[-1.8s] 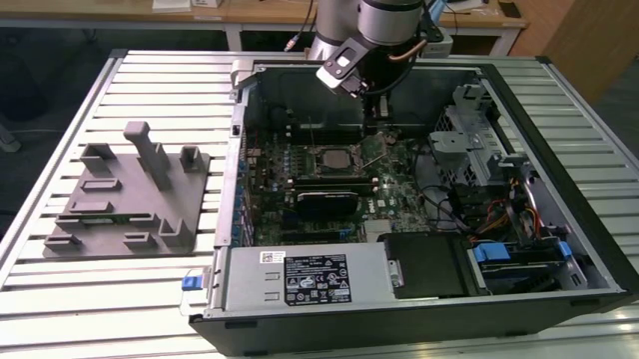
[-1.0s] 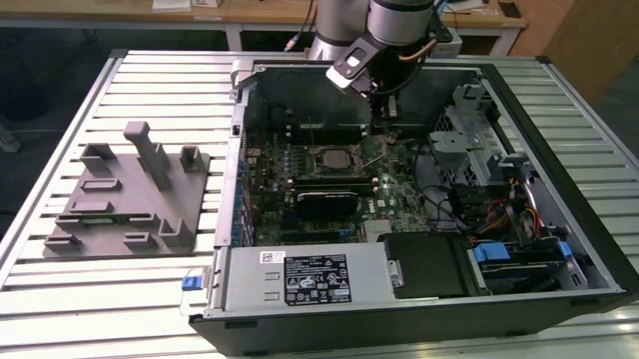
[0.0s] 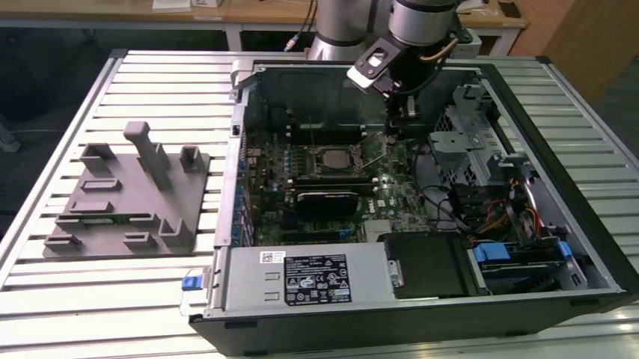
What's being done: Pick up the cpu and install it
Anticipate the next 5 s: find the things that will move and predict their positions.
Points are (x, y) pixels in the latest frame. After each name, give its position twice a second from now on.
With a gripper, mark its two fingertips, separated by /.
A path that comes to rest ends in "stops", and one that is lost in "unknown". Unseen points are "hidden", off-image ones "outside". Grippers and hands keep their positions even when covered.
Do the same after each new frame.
gripper: (389, 138)/(389, 138) (393, 138)/(393, 138) (392, 142)/(392, 141) (394, 144)/(394, 143) (393, 147)/(393, 147) (393, 149)/(393, 149) (393, 149)/(392, 149) (390, 149)/(390, 149) (385, 150)/(385, 149) (379, 150)/(379, 149) (374, 150)/(373, 150)

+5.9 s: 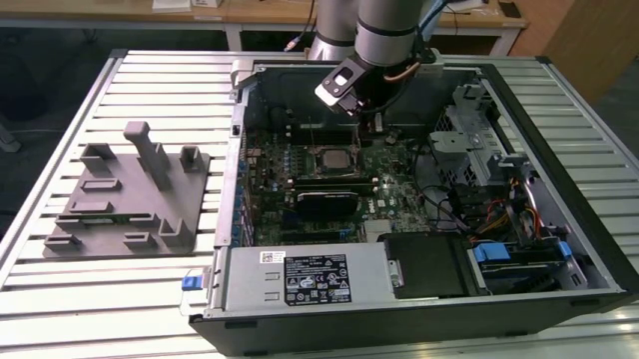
metal CPU socket retention frame: (355, 147) (343, 154) (338, 158) stops
gripper: (363, 150)/(363, 150) (358, 150)/(358, 150) (352, 150)/(352, 150) (347, 151)/(347, 150) (342, 151)/(342, 150) (338, 151)/(338, 150) (336, 151)/(336, 151) stops

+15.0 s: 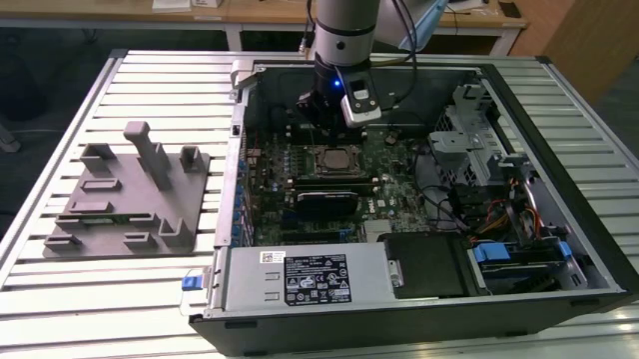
gripper: (333, 149)/(332, 149) (333, 149)/(332, 149) (333, 149)/(333, 149) (331, 149)/(330, 149) (325, 149)/(325, 149) (317, 149)/(316, 149) (310, 149)/(309, 149) (305, 149)/(305, 149) (304, 145)/(304, 145) (304, 141)/(303, 141) (303, 139)/(303, 139)

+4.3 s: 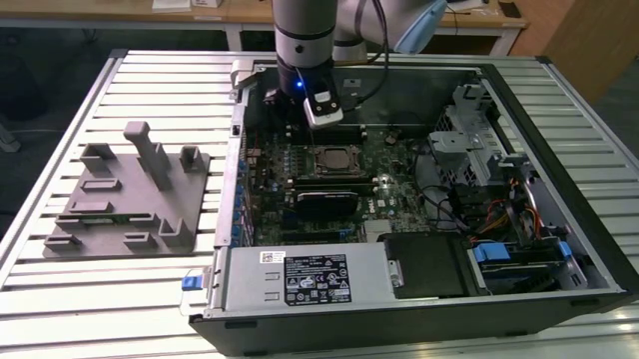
thin metal socket lever: (312, 133) (312, 133) (312, 133) (314, 133) (319, 133) (332, 140) stops
gripper: (304, 143)/(304, 143) (303, 140)/(303, 139) (303, 139)/(303, 139) (307, 139)/(307, 139) (315, 139)/(315, 139) (323, 139)/(323, 139) (332, 139)/(332, 139) (339, 139)/(339, 138) stops

